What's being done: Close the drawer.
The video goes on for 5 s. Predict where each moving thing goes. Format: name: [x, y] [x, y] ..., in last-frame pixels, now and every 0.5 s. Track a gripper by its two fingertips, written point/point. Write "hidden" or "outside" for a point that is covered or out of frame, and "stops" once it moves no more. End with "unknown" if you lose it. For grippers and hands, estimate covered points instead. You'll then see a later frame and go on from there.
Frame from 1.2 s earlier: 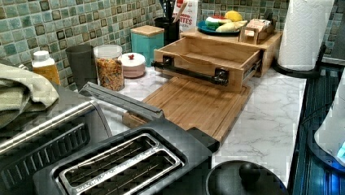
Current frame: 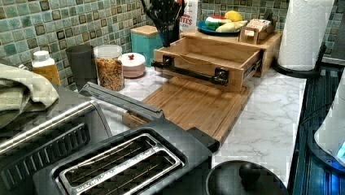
wooden drawer with black handle: [206, 63] [206, 63] [206, 63] [207, 62] [213, 59] [221, 53] [228, 48] stops
black robot gripper: [165, 47]/[168, 46] [166, 67]/[169, 66] [172, 81]/[175, 80] [178, 83]/[182, 82] [183, 77]/[187, 76] [196, 68]/[199, 67] [205, 61]/[208, 61] stops

